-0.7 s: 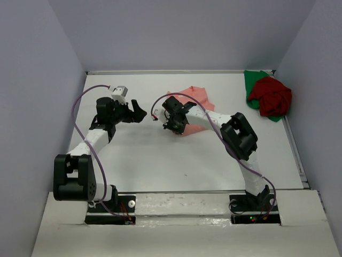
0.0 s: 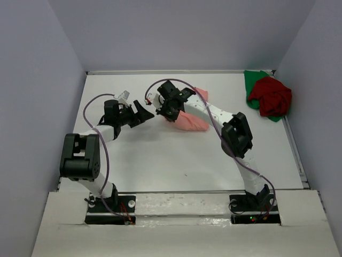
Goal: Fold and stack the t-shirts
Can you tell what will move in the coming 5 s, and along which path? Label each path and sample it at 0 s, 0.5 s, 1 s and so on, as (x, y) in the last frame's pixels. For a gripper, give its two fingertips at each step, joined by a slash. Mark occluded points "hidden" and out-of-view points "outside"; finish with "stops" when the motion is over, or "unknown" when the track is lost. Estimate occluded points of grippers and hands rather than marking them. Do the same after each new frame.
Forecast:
pink t-shirt: (188, 110) (187, 110) (187, 110) (187, 110) (187, 111) (187, 112) (183, 112) (168, 110) (130, 103) (106, 105) (99, 104)
robot's left gripper: (145, 120)/(154, 115) (158, 123)/(165, 116) (163, 123)/(169, 115) (167, 121)/(174, 114) (169, 118)/(175, 113) (173, 120)/(173, 120) (169, 120)/(169, 120) (156, 111)/(156, 111) (115, 108)/(115, 108) (89, 107)/(89, 107) (85, 109)/(85, 109)
robot's right gripper: (169, 120)/(169, 120) (172, 127)/(172, 127) (172, 125)/(172, 125) (169, 119)/(169, 119) (169, 120)/(169, 120) (170, 122)/(171, 121) (191, 122)/(198, 105) (224, 119)/(236, 105) (225, 128)/(238, 114) (228, 128)/(241, 115) (228, 128)/(241, 116)

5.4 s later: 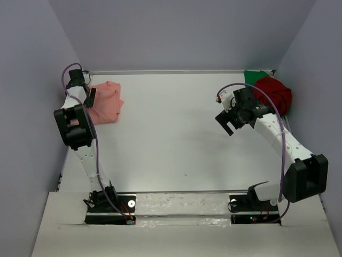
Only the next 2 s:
robot's left gripper: (72, 103)/(87, 106) (51, 70)/(66, 72) (85, 113)/(85, 113) (85, 116)/(85, 116) (76, 105)/(86, 104)
robot's right gripper: (227, 130)/(240, 117) (227, 127)/(236, 118) (232, 124)/(232, 124) (232, 126)/(232, 126) (234, 123)/(238, 120)

